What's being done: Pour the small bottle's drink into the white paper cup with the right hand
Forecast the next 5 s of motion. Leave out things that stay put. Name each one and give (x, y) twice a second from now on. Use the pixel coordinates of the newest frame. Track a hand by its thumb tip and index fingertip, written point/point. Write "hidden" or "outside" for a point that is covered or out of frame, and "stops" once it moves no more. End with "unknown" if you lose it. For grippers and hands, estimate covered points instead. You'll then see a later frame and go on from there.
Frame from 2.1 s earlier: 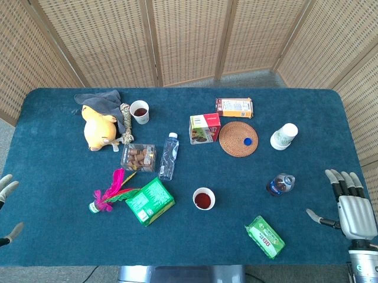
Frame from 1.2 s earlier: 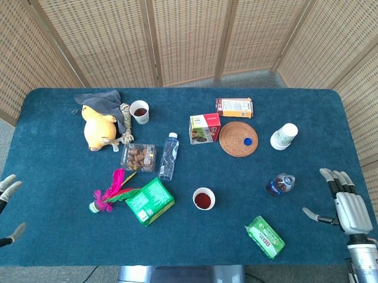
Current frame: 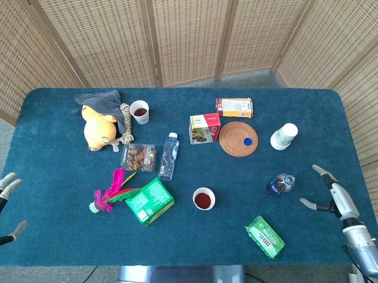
small cola bottle with blue label: (281, 185) (281, 185) (281, 185) (281, 185) (280, 185) (280, 185) (281, 185) (282, 185) (281, 183) (275, 181) (259, 179)
right hand: (300, 199)/(313, 166) (291, 196)/(303, 164) (284, 194)/(296, 162) (277, 193)/(289, 161) (271, 193)/(283, 159) (268, 193)/(279, 158) (268, 193)/(276, 163) (272, 186)/(274, 172) (272, 185)/(273, 173) (264, 184)/(265, 171) (250, 185)/(248, 170)

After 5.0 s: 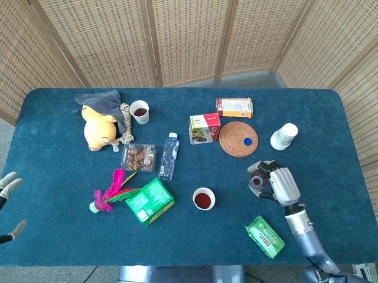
small cola bottle with blue label: (259, 179) (247, 178) (238, 179) (230, 181) (228, 178) stops
right hand: (250, 185)/(248, 170) (240, 187)/(236, 170) (233, 188)/(226, 172) (225, 189)/(217, 175) (223, 188)/(214, 172) (223, 189)/(213, 173) (222, 190)/(210, 177) (222, 190)/(209, 177) (223, 189)/(210, 177) (221, 190)/(207, 180) (221, 190)/(207, 180)

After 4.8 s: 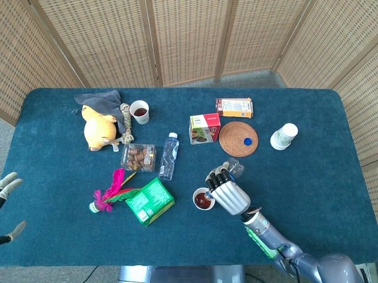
small cola bottle with blue label: (226, 177) (227, 176) (228, 177) (229, 177) (241, 173) (257, 167) (278, 164) (295, 165) (304, 167) (295, 170) (291, 172)
left hand: (26, 222)/(21, 180) (26, 222)/(22, 180) (27, 222)/(22, 180) (27, 222)/(24, 181) (28, 223)/(25, 181) (29, 223)/(27, 182) (31, 225)/(29, 183) (32, 225)/(32, 184) stops
right hand: (221, 190)/(206, 180) (221, 190)/(207, 180) (222, 190)/(208, 180) (223, 190)/(211, 177) (234, 183)/(229, 167) (248, 173)/(250, 157) (268, 166)/(271, 153) (285, 165)/(290, 154) (294, 166)/(299, 155) (285, 169)/(291, 158) (282, 171)/(286, 160)

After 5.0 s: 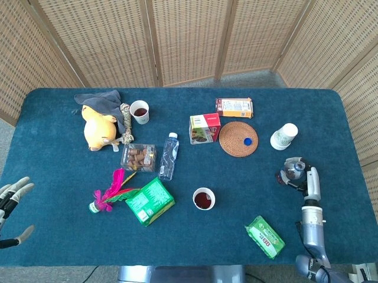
right hand: (282, 171)/(286, 160) (281, 172)/(285, 162) (277, 174)/(288, 152) (274, 179)/(294, 150) (274, 179)/(292, 152) (275, 178)/(293, 152) (277, 177)/(293, 152) (282, 175)/(296, 151) (291, 173)/(305, 149) (301, 176)/(314, 148) (307, 181)/(320, 146)

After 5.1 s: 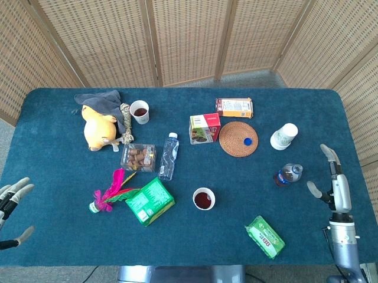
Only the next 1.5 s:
left hand: (34, 226)/(34, 186) (34, 227)/(34, 186) (32, 225)/(32, 185) (24, 223)/(18, 183)
right hand: (308, 182)/(321, 145) (295, 194)/(311, 152) (294, 198)/(312, 157) (306, 195)/(331, 159)

